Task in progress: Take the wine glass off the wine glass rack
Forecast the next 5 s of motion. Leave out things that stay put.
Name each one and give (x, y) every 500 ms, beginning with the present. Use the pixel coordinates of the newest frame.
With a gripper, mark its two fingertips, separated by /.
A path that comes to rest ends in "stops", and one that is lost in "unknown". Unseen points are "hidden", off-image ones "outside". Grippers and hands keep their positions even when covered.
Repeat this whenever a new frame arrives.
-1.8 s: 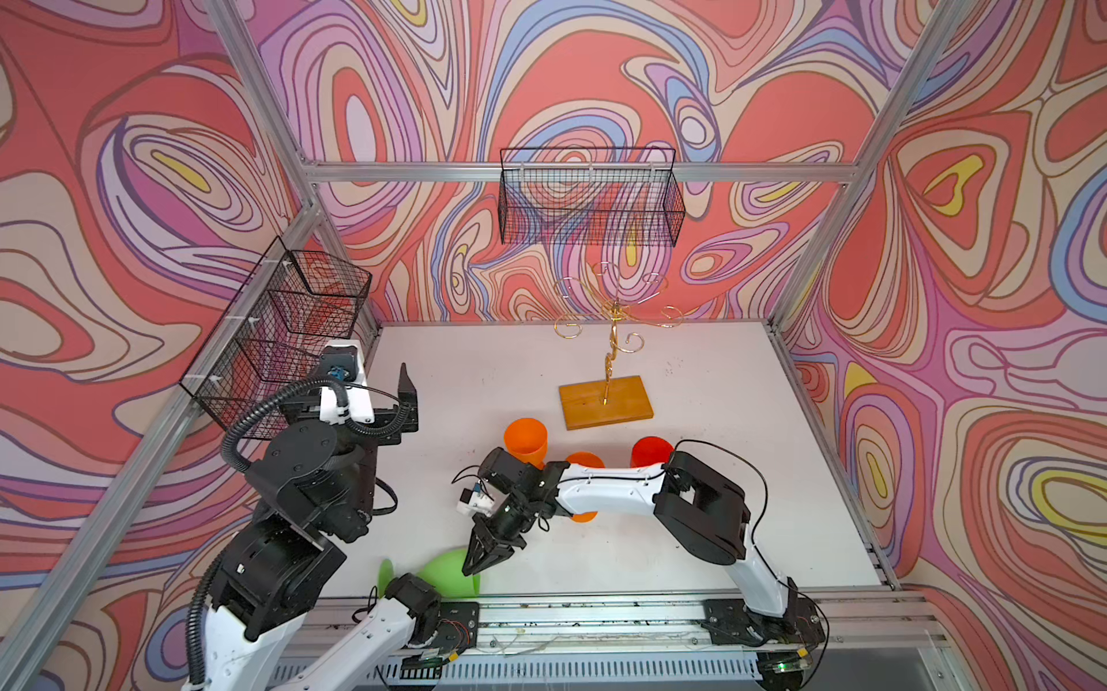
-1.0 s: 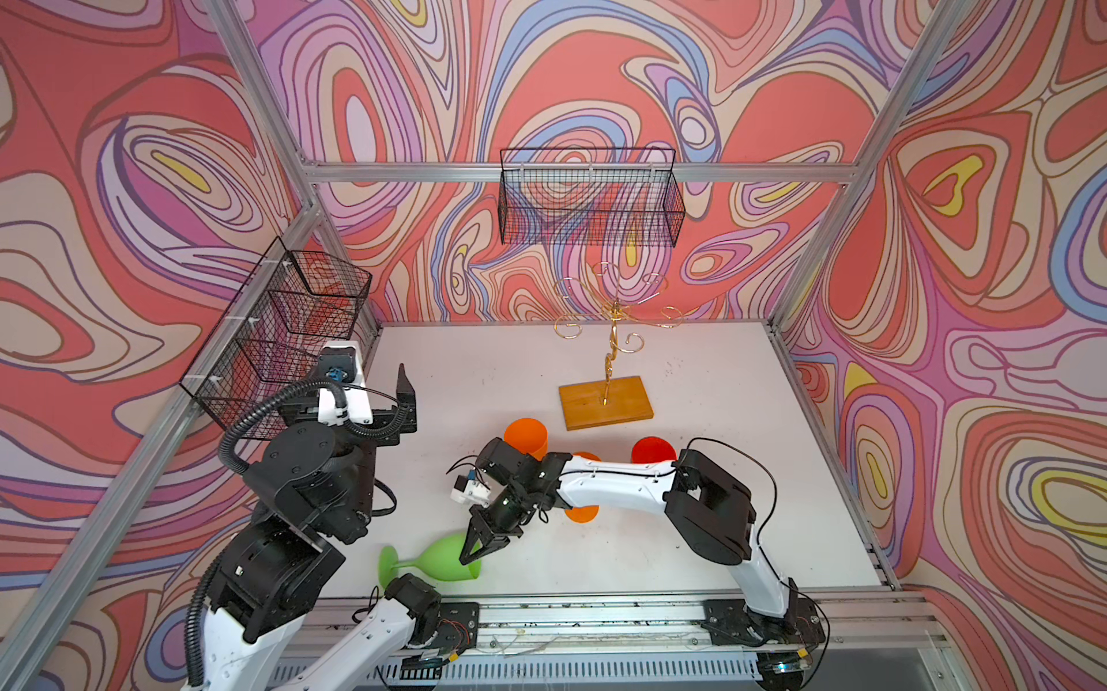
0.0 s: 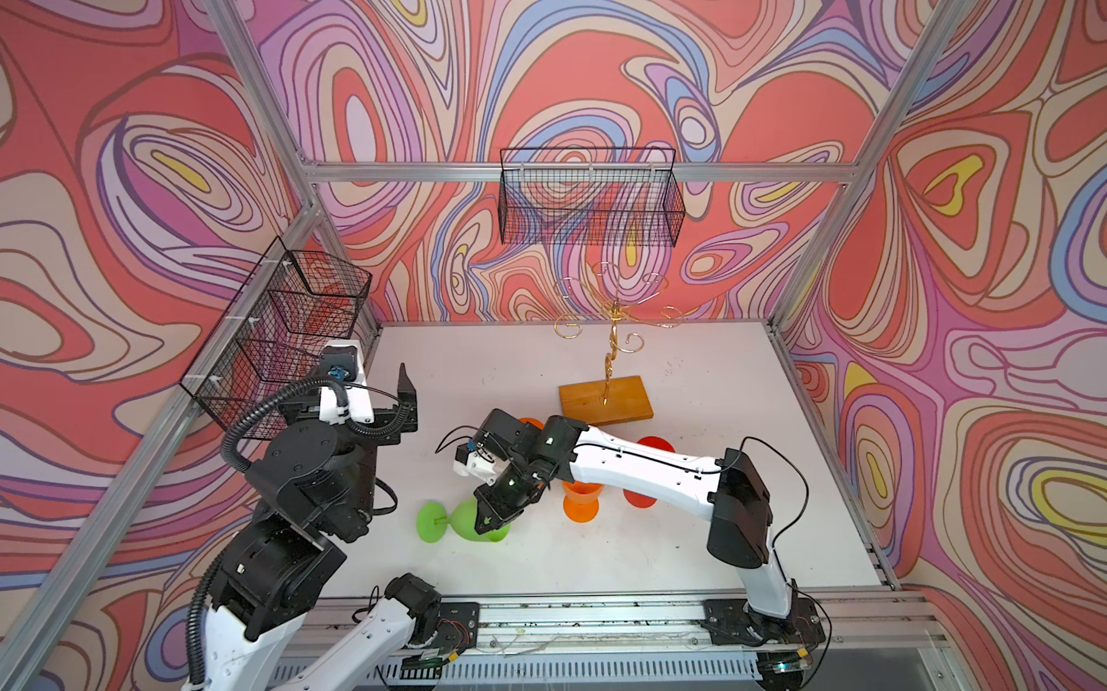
green plastic wine glass: (469, 520) (495, 516) (522, 512) (536, 509) (545, 509) stops
robot's left gripper: (322, 367)/(400, 366) (323, 367)/(401, 366) (324, 367)/(402, 366) (333, 366)/(409, 368) (338, 367)/(413, 370) (340, 367)/(415, 370) (346, 366)/(419, 369) stops
robot's right gripper: (478, 530)/(478, 530) (506, 518)/(506, 518) (532, 521)/(532, 521) (547, 520)/(547, 520) (550, 519)/(550, 519) (557, 520)/(557, 520) (560, 521)/(560, 521) (557, 521)/(557, 521) (553, 517)/(553, 517) (551, 517)/(551, 517) (542, 516)/(549, 507)

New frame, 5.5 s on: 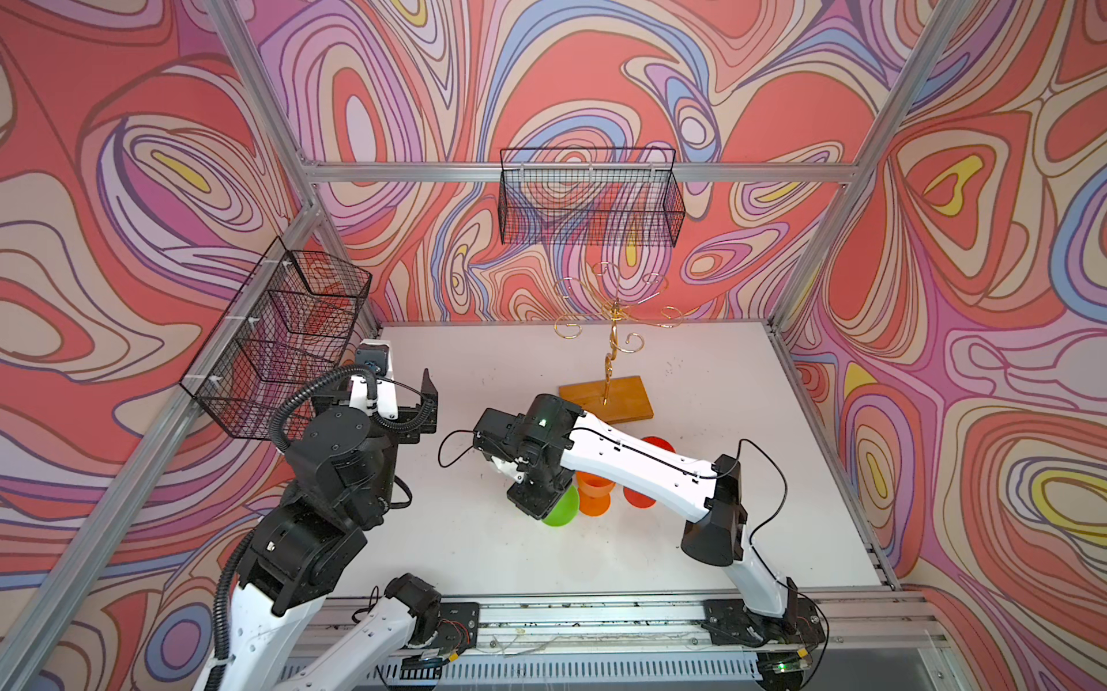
robot's right gripper: (536, 514)/(547, 501) (534, 510)/(545, 495) (536, 505)/(548, 490) (545, 505)/(556, 490) (548, 493)/(560, 478) (549, 480)/(561, 466) (546, 481)/(557, 467) (532, 474)/(544, 459) (524, 501)/(533, 483) (532, 506)/(539, 487) (536, 509)/(543, 491)

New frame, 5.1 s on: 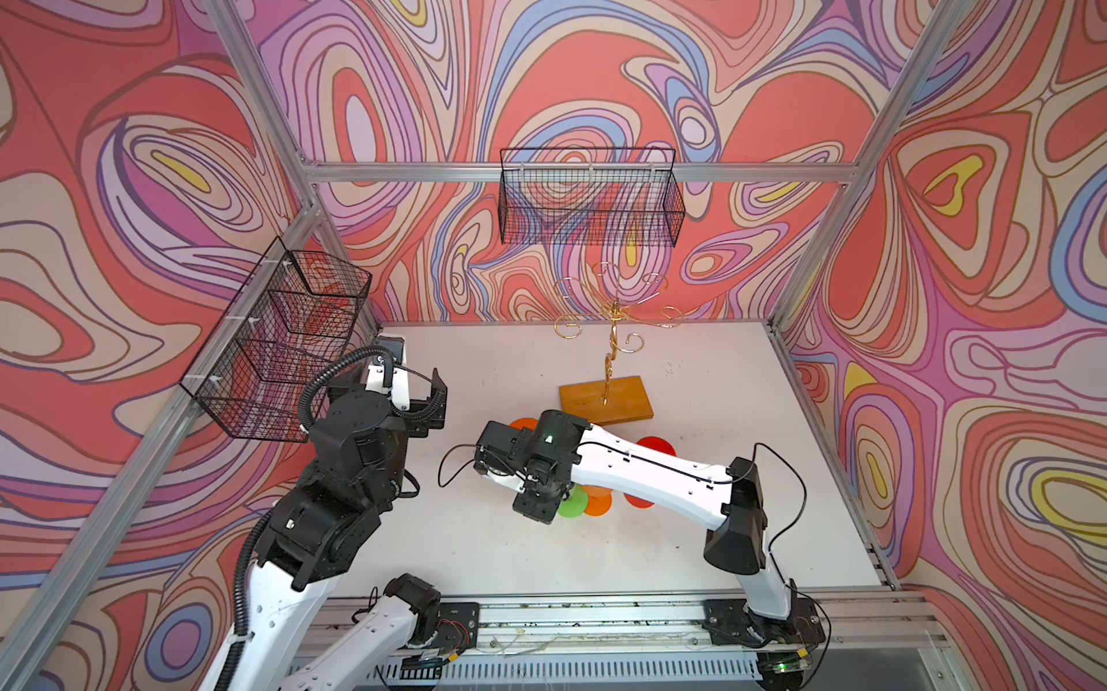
robot's left gripper: (364, 365)/(432, 371) (363, 366)/(431, 371) (363, 366)/(432, 372) (364, 366)/(432, 372) (365, 366)/(433, 372) (366, 366)/(433, 372) (368, 377)/(434, 380) (383, 394)/(442, 391) (407, 424)/(454, 421) (406, 412)/(452, 404) (409, 416)/(454, 410)
robot's right gripper: (538, 511)/(545, 493) (547, 502)/(547, 502) (539, 505)/(539, 505) (537, 510)/(537, 510) (536, 511)/(543, 494) (539, 463)/(551, 444) (634, 381)/(676, 362) (688, 374)/(733, 371) (729, 364)/(774, 371) (749, 379)/(786, 390) (724, 398)/(756, 406)

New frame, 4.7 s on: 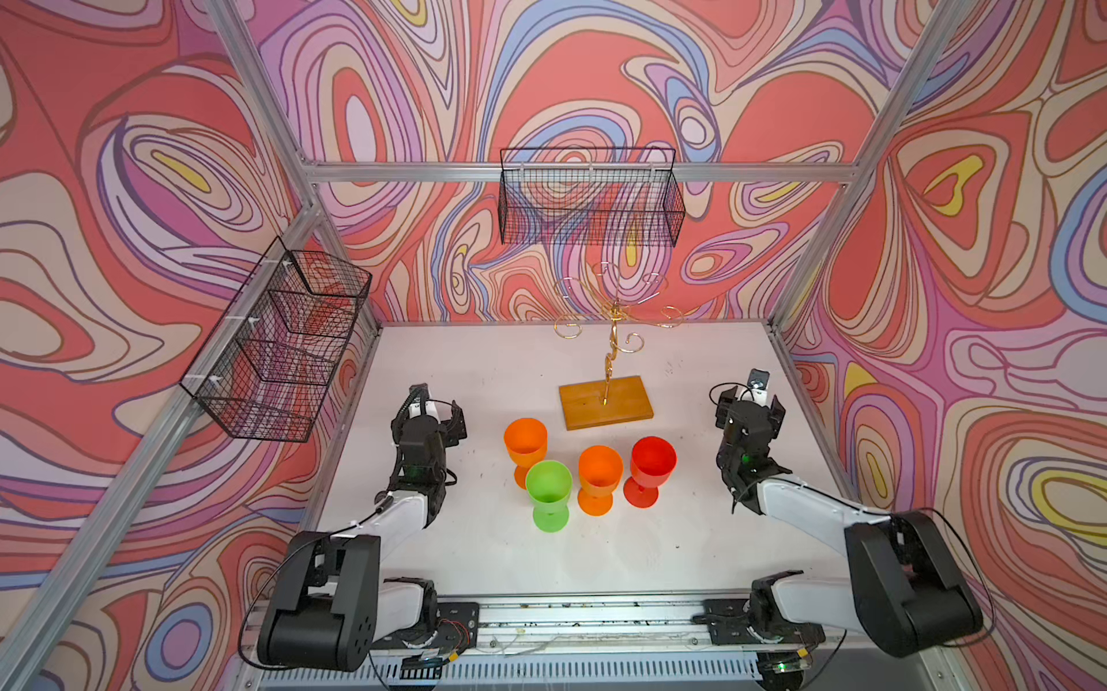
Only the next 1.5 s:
robot's right gripper: (736, 388)/(771, 398) (722, 399)/(755, 408) (713, 398)/(745, 405) (703, 404)/(744, 410)

